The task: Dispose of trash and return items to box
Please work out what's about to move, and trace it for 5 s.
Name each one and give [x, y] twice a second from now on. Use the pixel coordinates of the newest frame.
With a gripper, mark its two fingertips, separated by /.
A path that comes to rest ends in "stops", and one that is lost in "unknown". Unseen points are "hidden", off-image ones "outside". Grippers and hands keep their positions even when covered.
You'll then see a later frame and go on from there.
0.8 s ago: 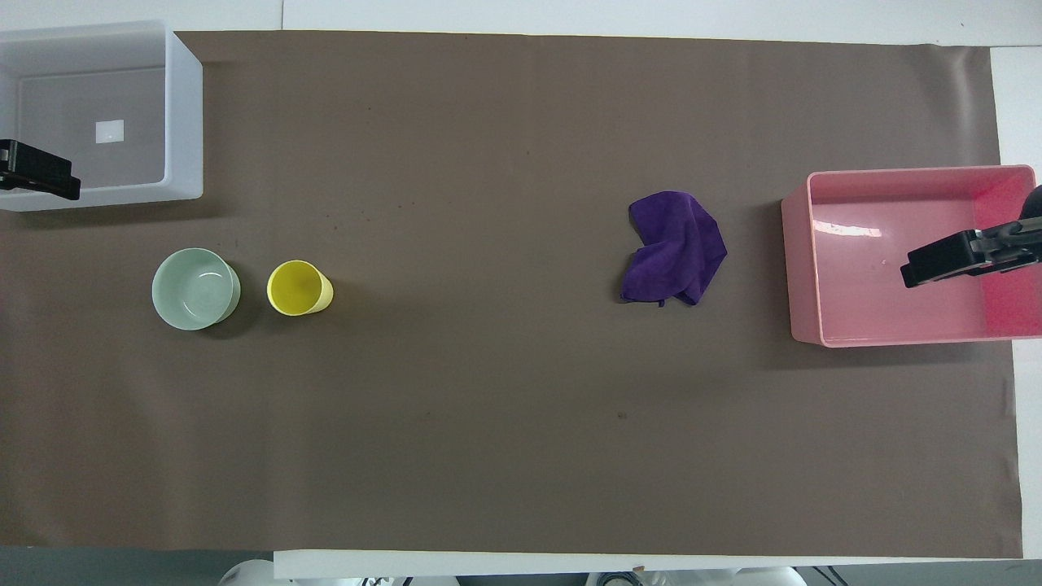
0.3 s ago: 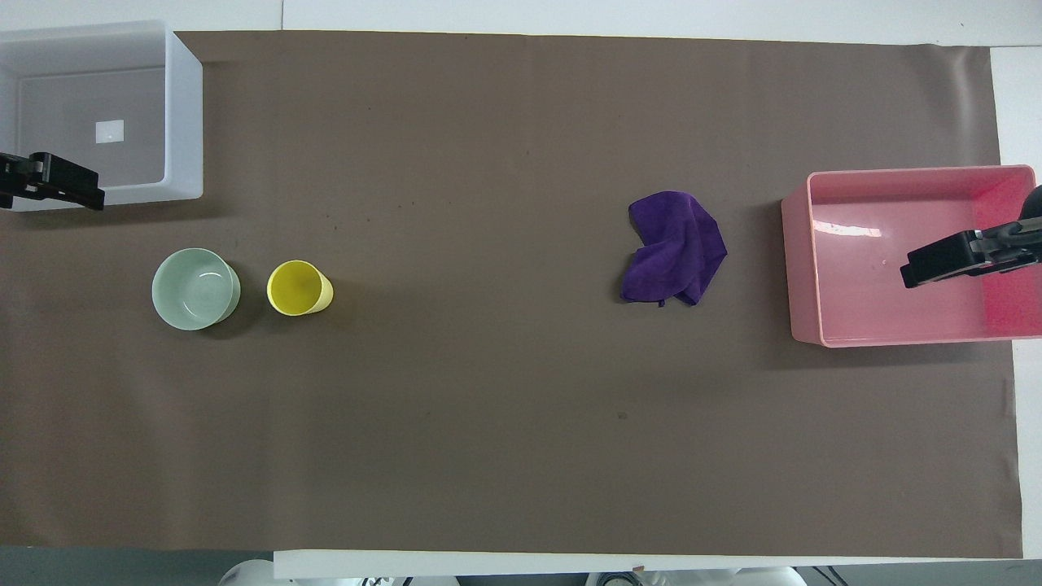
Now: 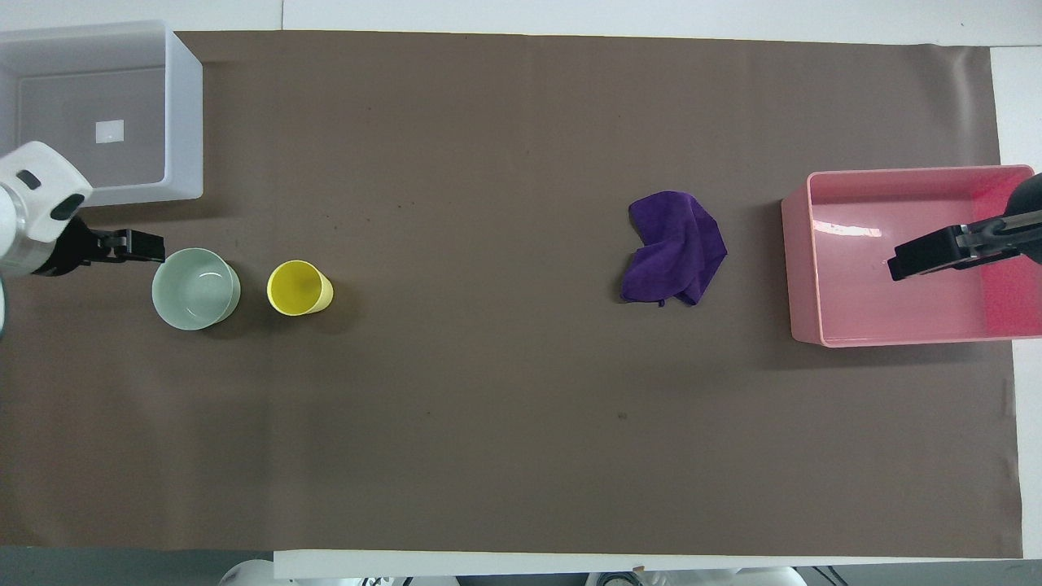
pale green bowl: [195, 288] [195, 288] [144, 212] [102, 143] [96, 111] [111, 117] stops
yellow cup: [300, 288] [300, 288] [300, 288] [300, 288] [300, 288] [300, 288] [300, 288] [295, 284] [215, 207] [140, 137] [98, 99]
purple cloth: [674, 249] [674, 249] [674, 249] [674, 249] [675, 242] [696, 216] [770, 207] [891, 237] [891, 253] [885, 264] [874, 265]
robot's left gripper: [156, 250]/[86, 252] [185, 286]/[162, 287] [132, 265]/[129, 265] [51, 138]/[49, 139] [61, 115]/[57, 116] [74, 84]/[20, 94] [219, 222]/[150, 225] [278, 281]/[246, 283] [244, 257]/[241, 257] [63, 127]/[60, 128] [68, 97]/[66, 98]
robot's right gripper: [981, 254]/[896, 269] [824, 225]/[752, 243] [737, 214]/[677, 229] [709, 230]/[665, 239] [685, 233]/[681, 234] [710, 203]/[706, 204] [793, 193]/[788, 193] [930, 223]/[926, 224] [940, 256]/[936, 256] [910, 250]/[904, 251] [919, 244]/[878, 252]

